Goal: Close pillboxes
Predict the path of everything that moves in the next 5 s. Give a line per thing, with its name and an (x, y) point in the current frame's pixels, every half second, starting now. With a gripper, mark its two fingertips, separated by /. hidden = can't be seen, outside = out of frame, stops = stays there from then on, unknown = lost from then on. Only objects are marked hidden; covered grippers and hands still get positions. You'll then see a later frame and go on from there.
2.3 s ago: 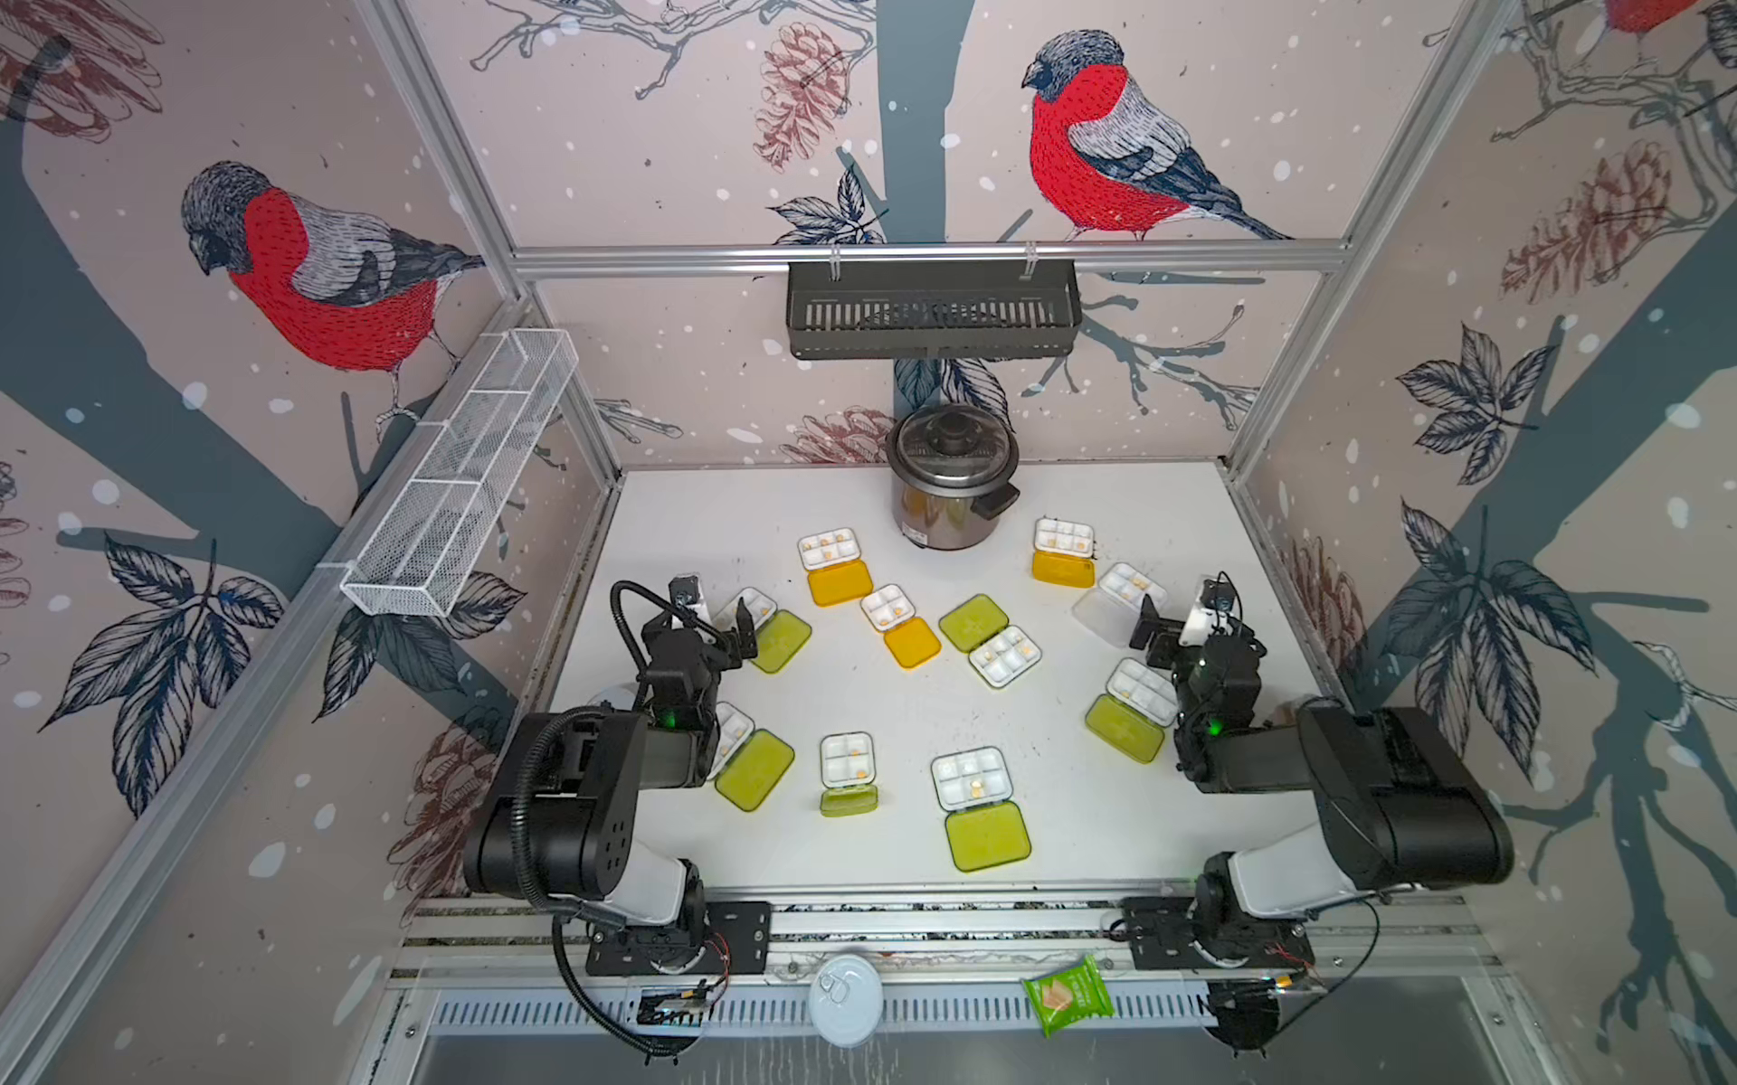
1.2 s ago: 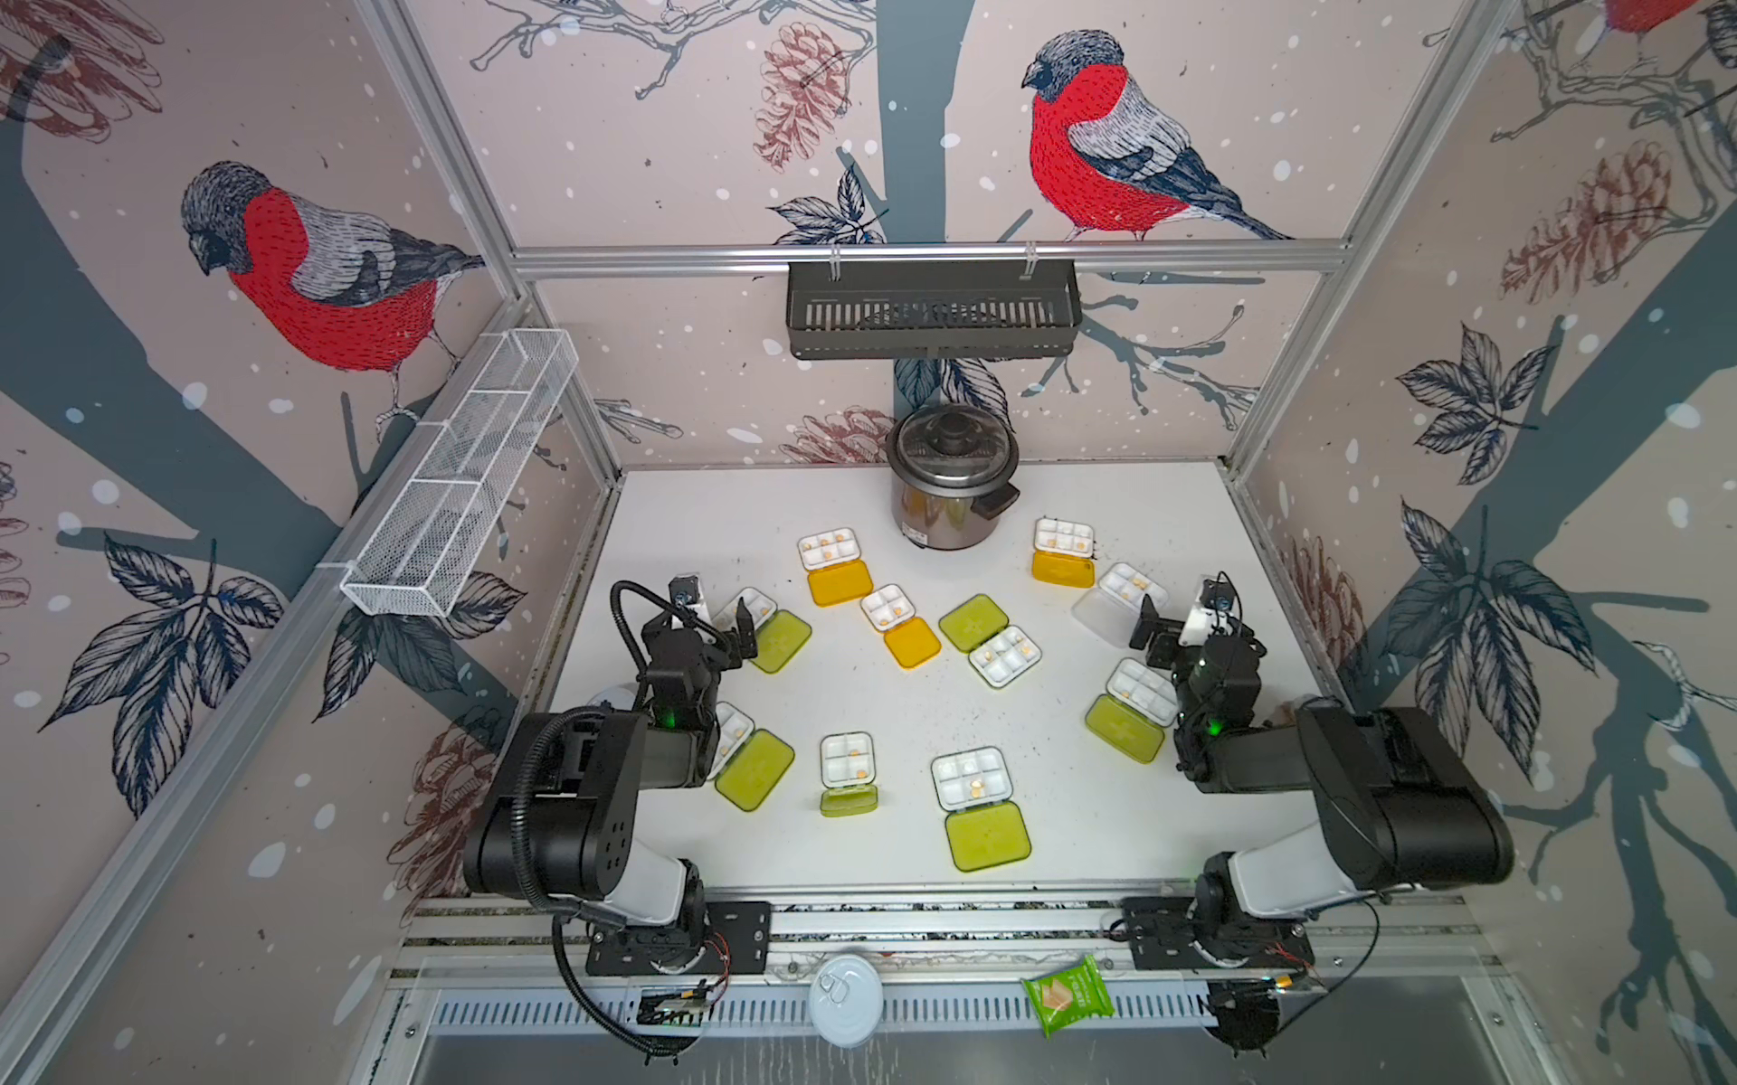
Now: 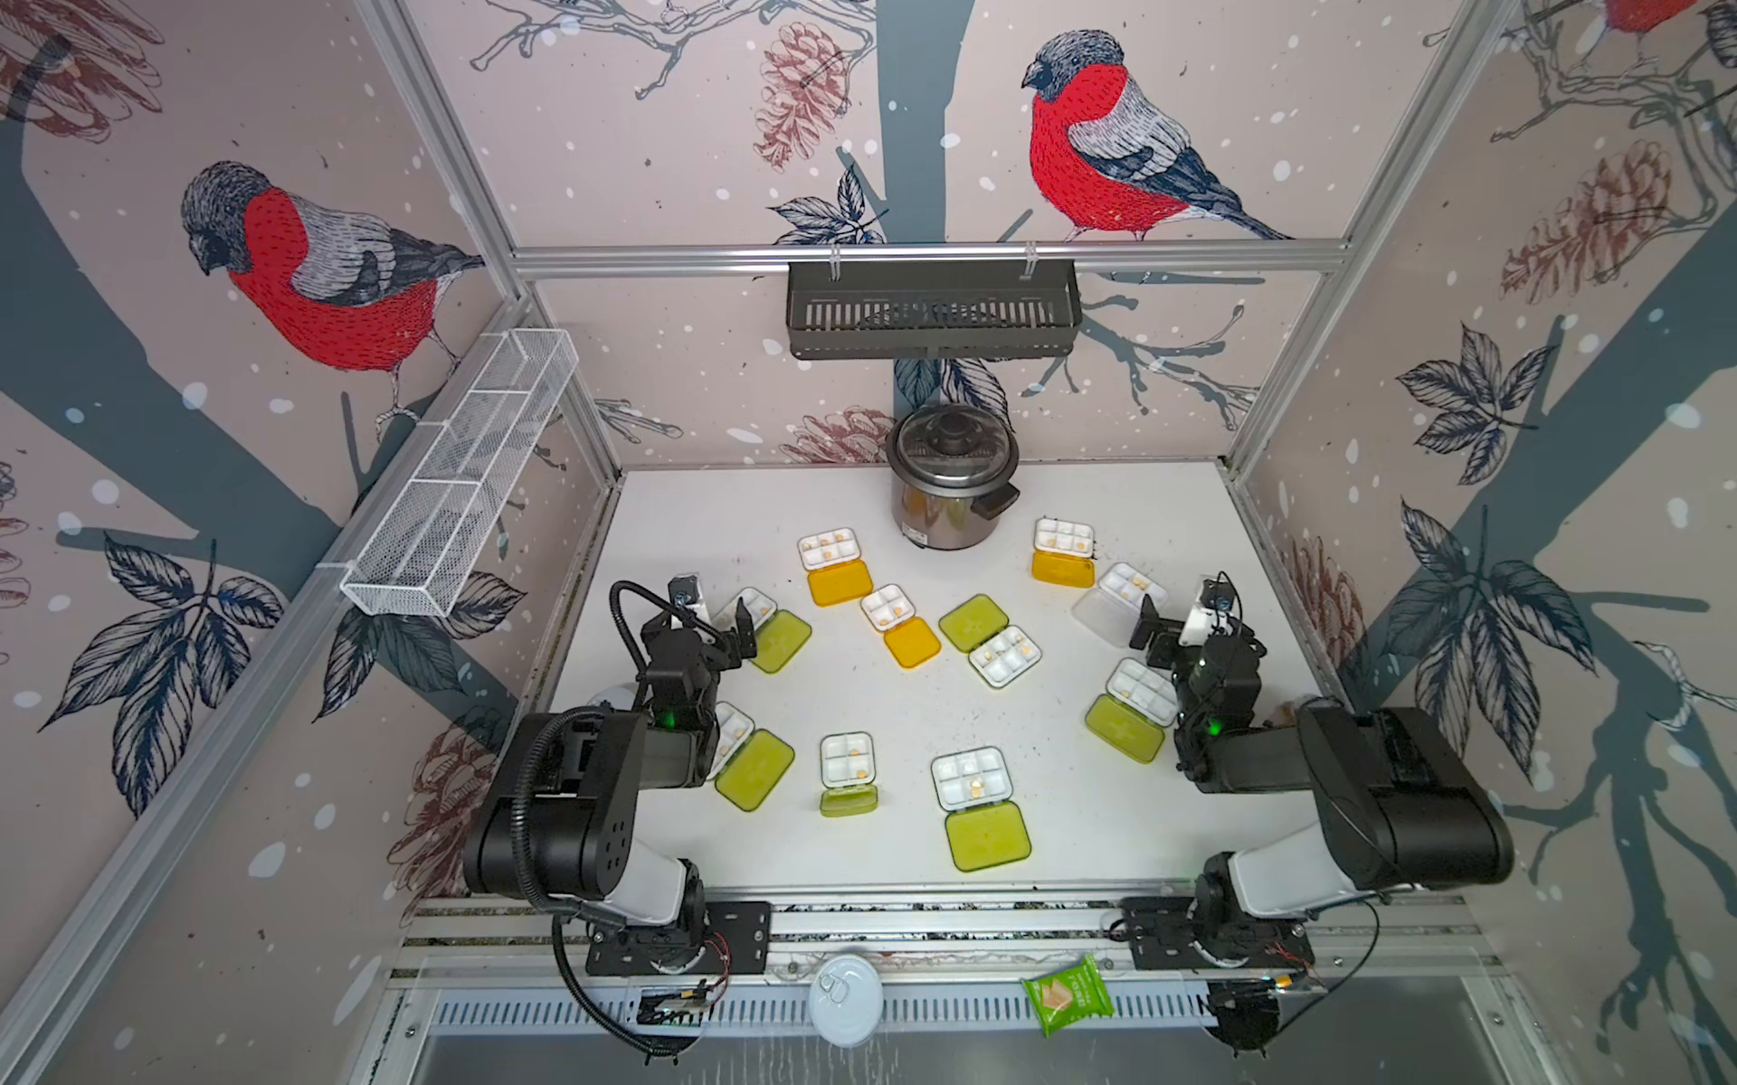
green-lidded six-compartment pillbox: (980, 808) (980, 808) (980, 808) (980, 808) (980, 808) (980, 808) (982, 808) (989, 789) (996, 767) stops
robot's left gripper: (672, 609)/(738, 602) (644, 531)/(719, 521) (626, 559)/(683, 520) (706, 491)/(749, 461) (760, 498)/(805, 473) (746, 501)/(792, 475) (746, 502)/(792, 474) (752, 505)/(796, 478) (771, 512)/(814, 487) (790, 512)/(830, 491) (841, 532)/(876, 514)
robot's right gripper: (1148, 599)/(1217, 610) (1121, 540)/(1196, 545) (1120, 537)/(1183, 560) (1025, 626)/(1086, 626) (952, 734)/(1017, 711) (914, 822)/(977, 779) (937, 857)/(999, 812) (987, 843)/(1052, 806) (1028, 808)/(1098, 784) (1008, 771)/(1077, 755) (1012, 714)/(1077, 709)

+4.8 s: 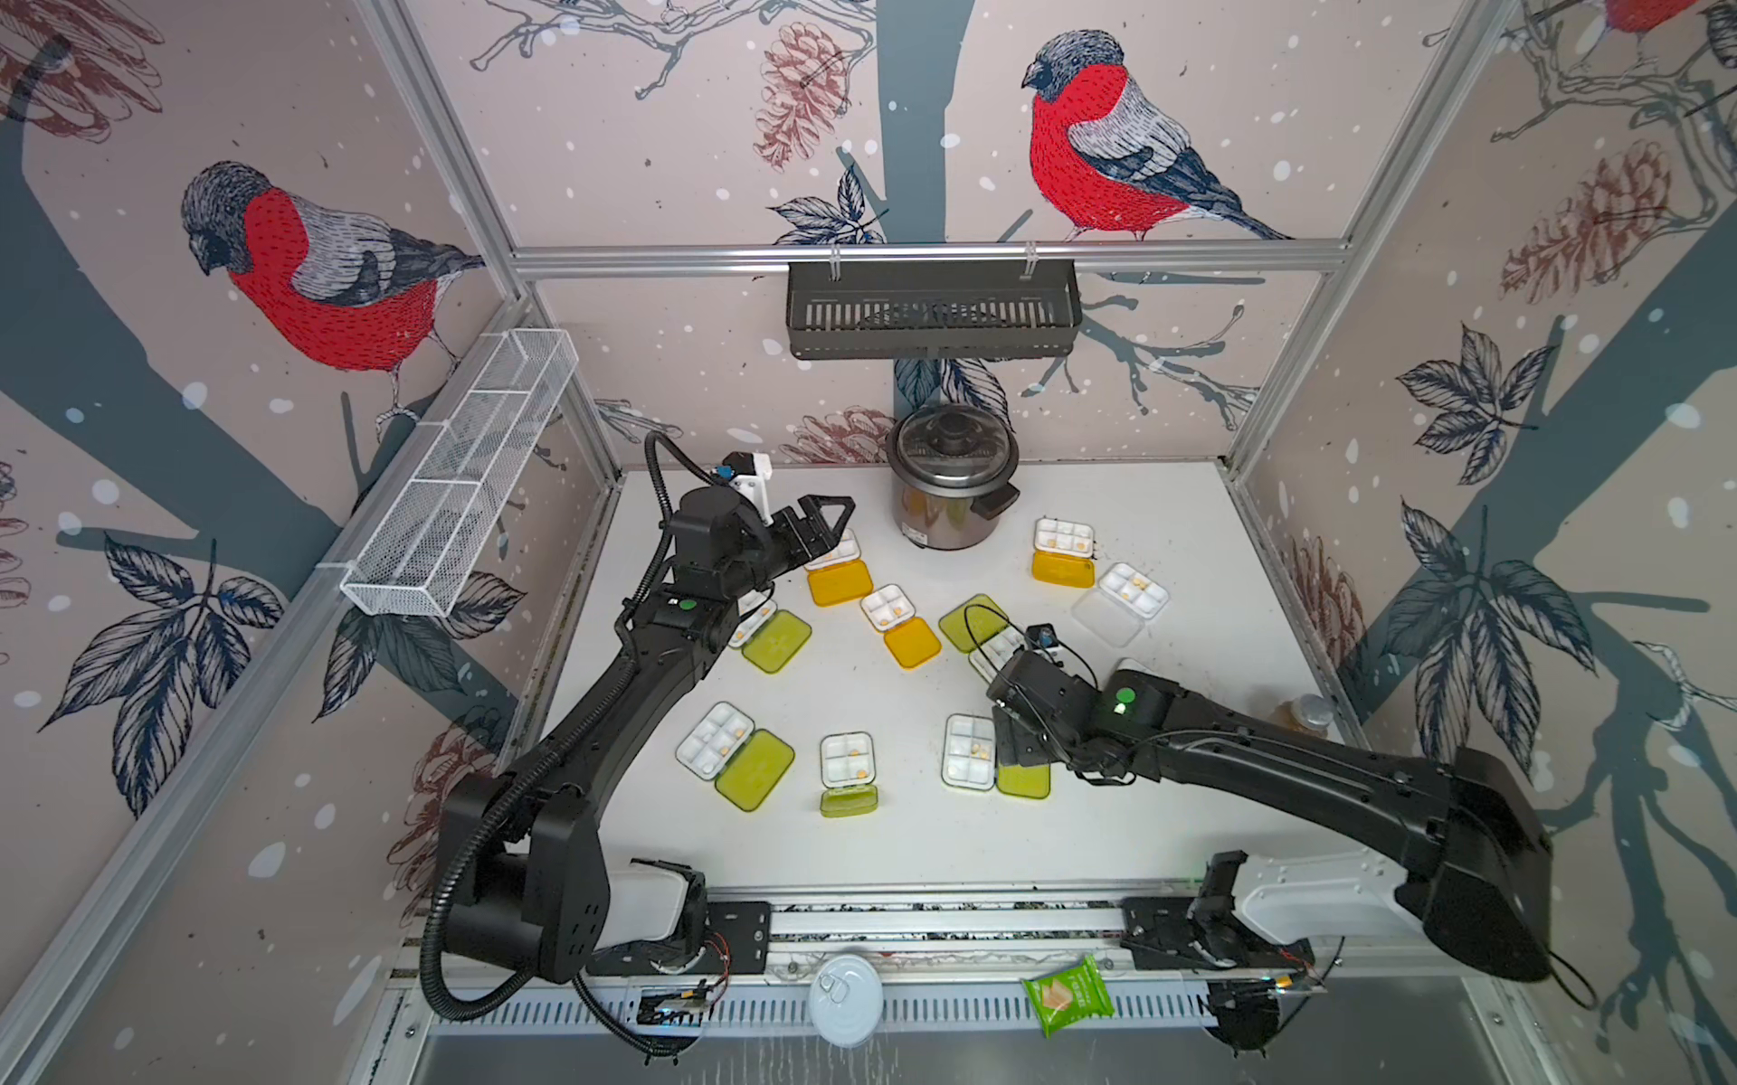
robot's left gripper: (816, 522)/(851, 503) (856, 546)/(889, 528) (886, 570)/(926, 557) (902, 592)/(944, 581) (923, 625)/(966, 614) (926, 664)/(970, 654) (939, 705)/(984, 701) (937, 715)/(983, 709) (935, 725)/(983, 717) stops
robot's right gripper: (1004, 729)/(1069, 720) (1029, 687)/(1098, 692) (1057, 697)/(1109, 710) (1067, 698)/(1113, 711) (1054, 728)/(1095, 742) (1039, 734)/(1079, 750) (1025, 747)/(1064, 764) (1026, 751)/(1063, 771) stops

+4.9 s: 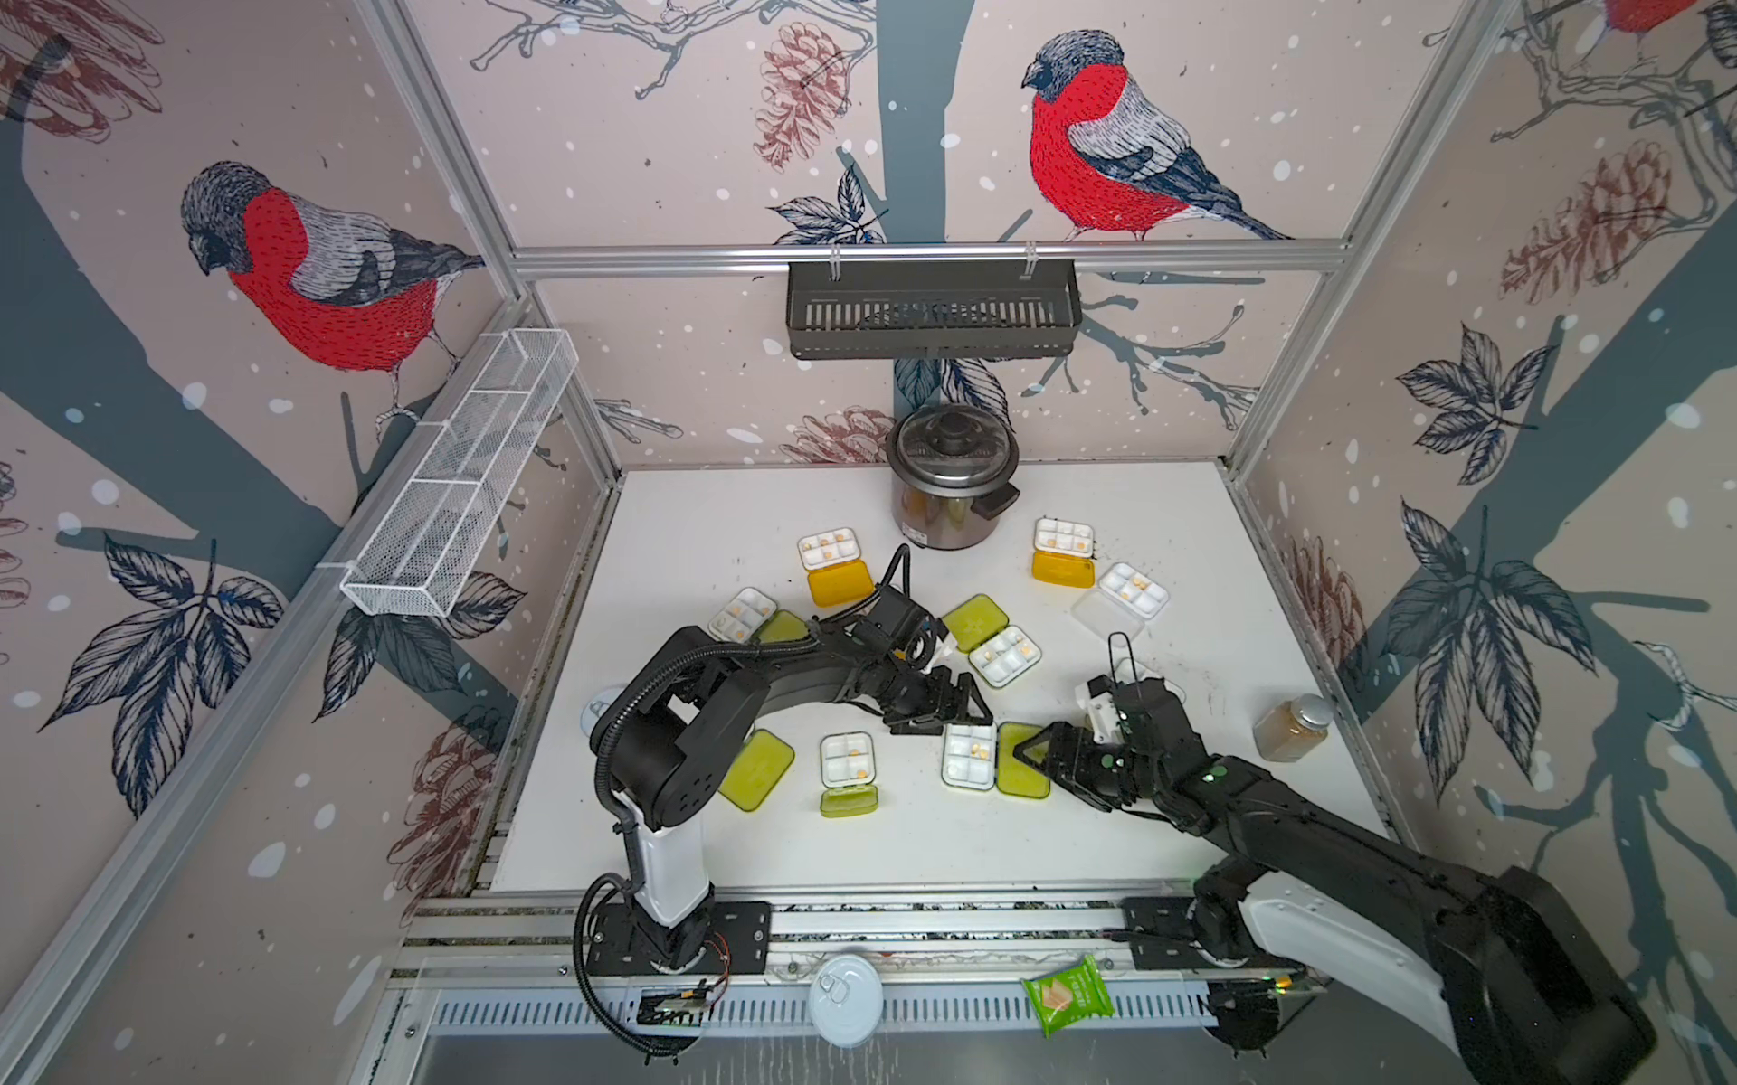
robot's left gripper: (944, 731)/(991, 722) (946, 732)/(993, 724) (948, 735)/(995, 727) (936, 712)/(978, 697) (922, 687)/(964, 671) (913, 673)/(955, 656) (913, 672)/(954, 655) (897, 651)/(943, 636) stops
robot's right gripper: (1016, 751)/(1050, 774) (1014, 747)/(1046, 770) (1009, 728)/(1038, 748) (1002, 722)/(1033, 742) (977, 723)/(1012, 739) (965, 715)/(1001, 731) (971, 723)/(1019, 732) (967, 736)/(1017, 733) (966, 748)/(1016, 743) (959, 748)/(1010, 742) (940, 730)/(994, 723)

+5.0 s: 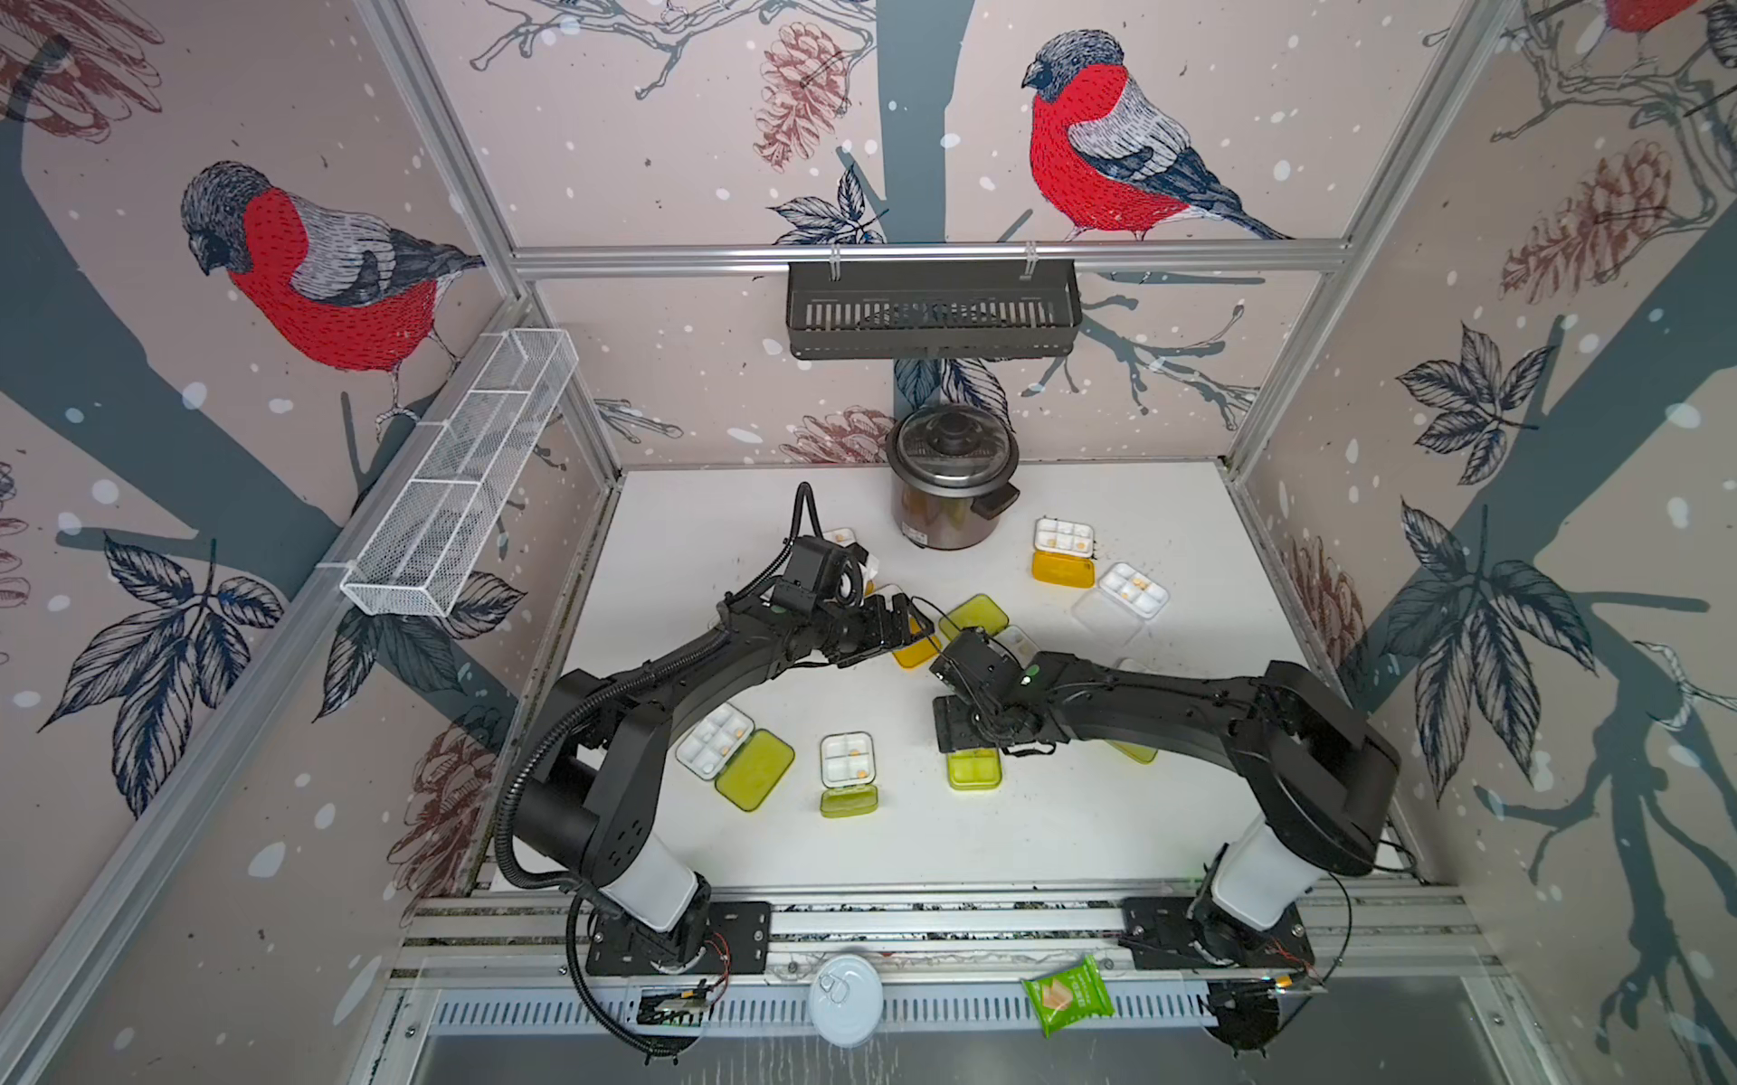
green-lidded six-compartment pillbox: (972, 751) (974, 762) (982, 784) stops
robot's left gripper: (887, 644)/(932, 628) (886, 643)/(931, 627) (888, 646)/(931, 628) (888, 637)/(932, 622) (875, 536)/(923, 524) (834, 538)/(886, 524) stops
robot's right gripper: (940, 730)/(994, 723) (945, 743)/(993, 736) (954, 763)/(1002, 761) (952, 746)/(1008, 748) (1007, 678)/(1064, 685) (1041, 616)/(1100, 625) (1004, 602)/(1056, 604) (985, 607)/(1034, 606) (981, 619)/(1030, 622) (980, 629)/(1029, 633) (978, 649)/(1026, 654)

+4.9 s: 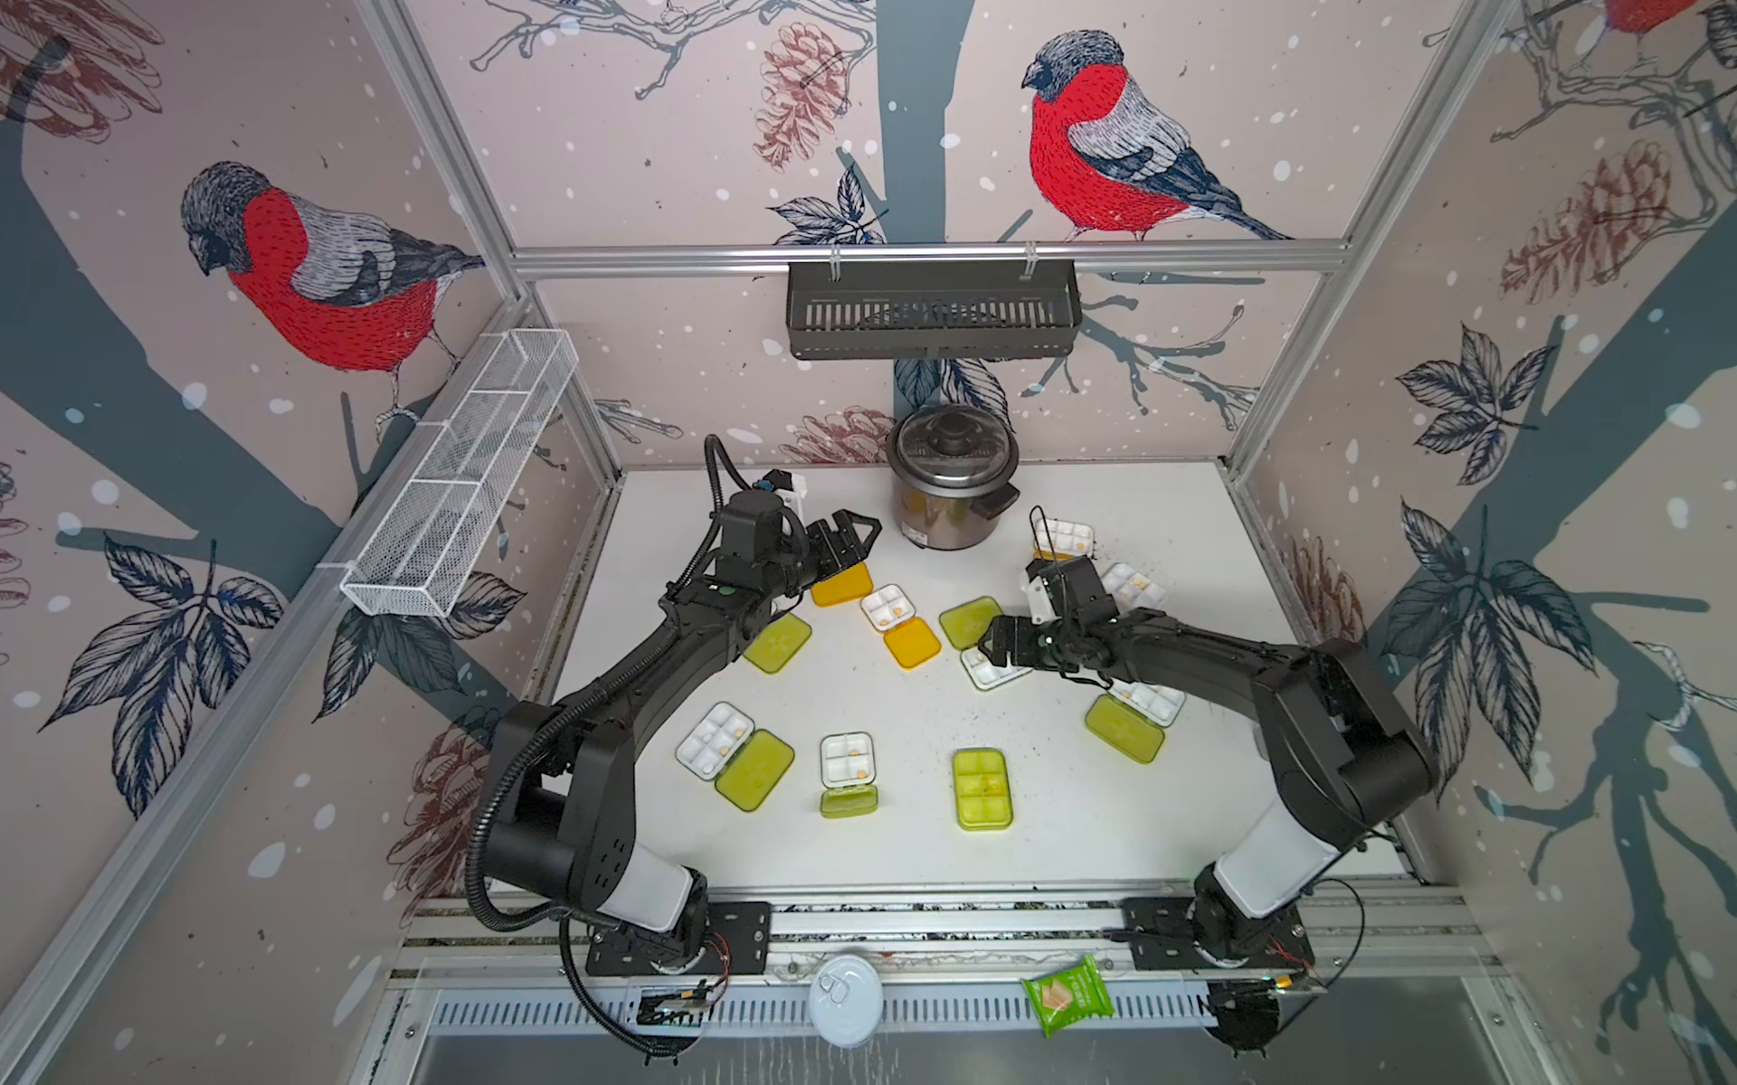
green-lidded six-compartment pillbox: (985, 643) (981, 643) (980, 643) (980, 643) (980, 643) (982, 645) (996, 665) (1011, 684) stops
robot's left gripper: (838, 547)/(878, 524) (840, 548)/(880, 525) (839, 548)/(879, 525) (835, 547)/(875, 524) (833, 547)/(873, 523) (834, 547)/(874, 523) (839, 553)/(877, 528) (861, 560)/(900, 538) (905, 591)/(949, 574) (940, 642)/(984, 625) (962, 676)/(1009, 662)
robot's right gripper: (980, 645)/(1028, 650) (968, 647)/(1014, 653) (962, 613)/(1022, 615) (940, 607)/(1000, 603) (932, 608)/(992, 600) (945, 609)/(1004, 598) (986, 613)/(1047, 606) (1024, 638)/(1085, 635) (1038, 641)/(1098, 647) (1031, 669)/(1077, 679) (1030, 678)/(1071, 694)

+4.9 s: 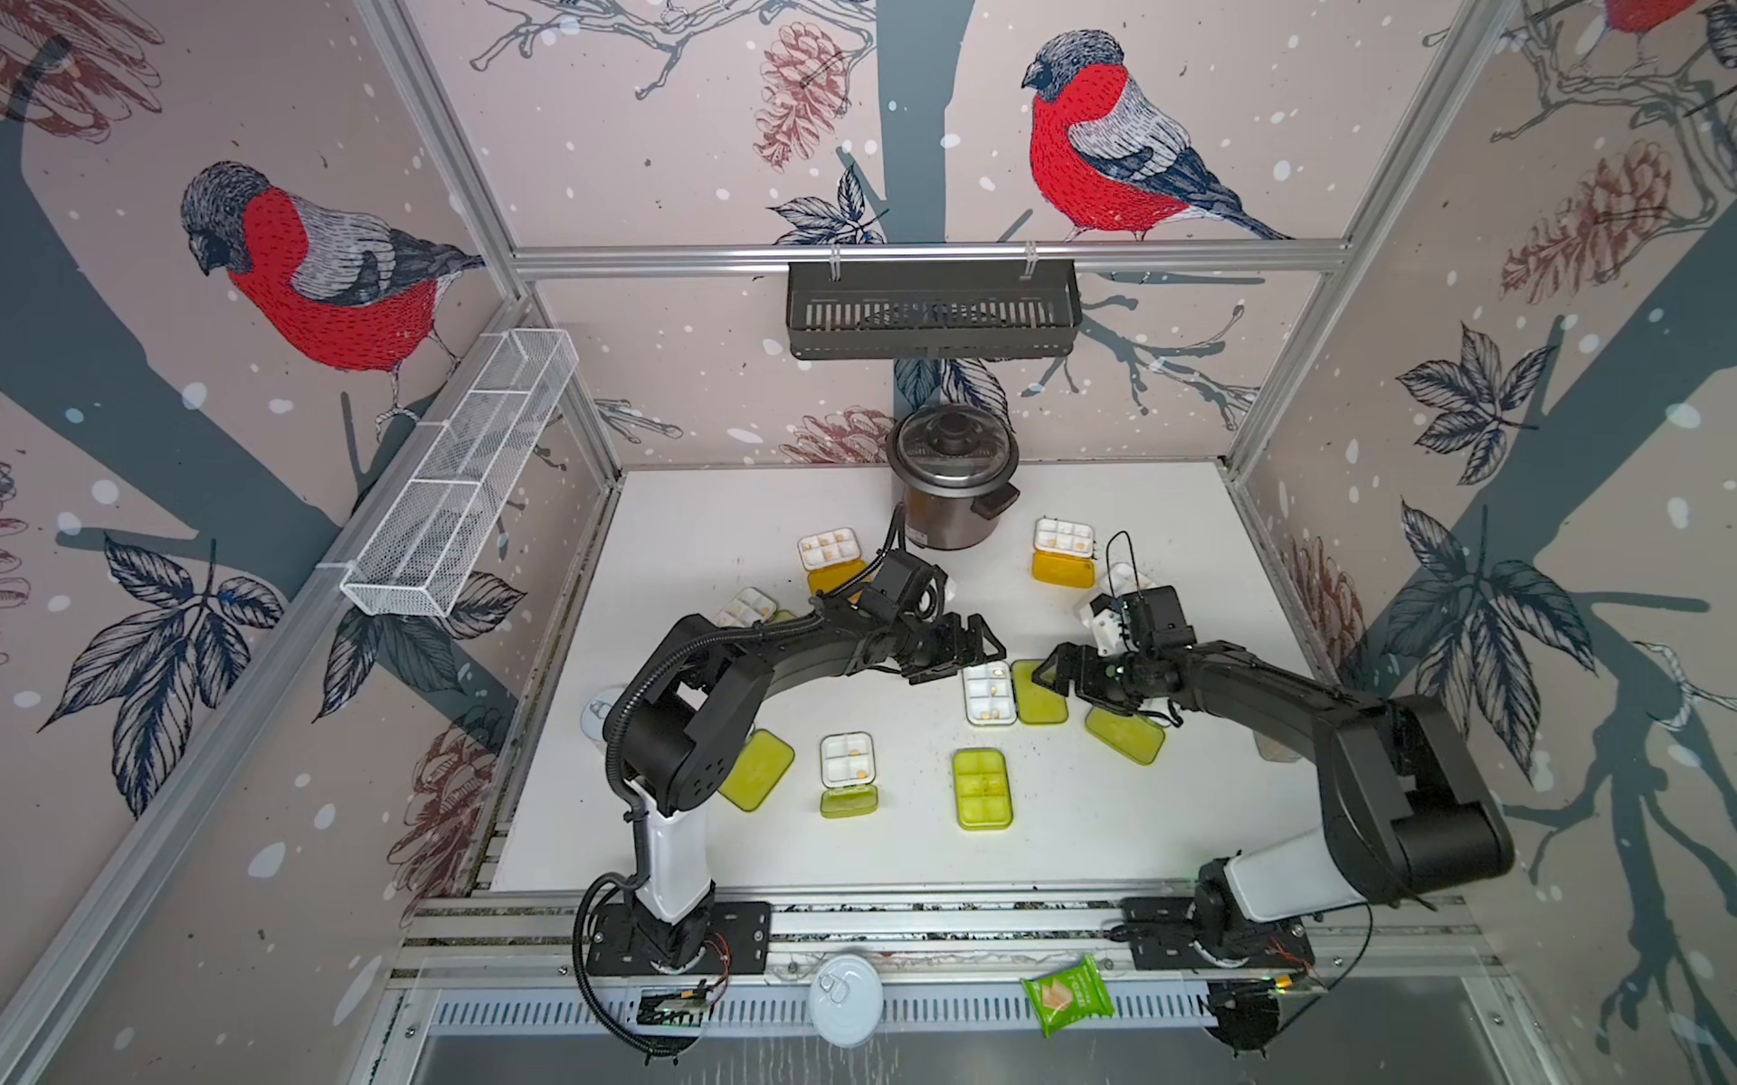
robot's left gripper: (959, 669)/(1004, 654) (961, 685)/(1010, 671) (964, 691)/(1012, 676) (967, 693)/(1014, 677) (968, 692)/(1015, 677) (947, 655)/(992, 637) (914, 619)/(956, 596) (911, 617)/(952, 593) (894, 605)/(935, 580) stops
robot's right gripper: (1033, 678)/(1075, 693) (1029, 676)/(1069, 693) (1026, 675)/(1063, 693) (1027, 673)/(1061, 693) (1026, 662)/(1057, 684) (1012, 650)/(1044, 668) (984, 665)/(1019, 679) (980, 658)/(1020, 670) (981, 675)/(1031, 672) stops

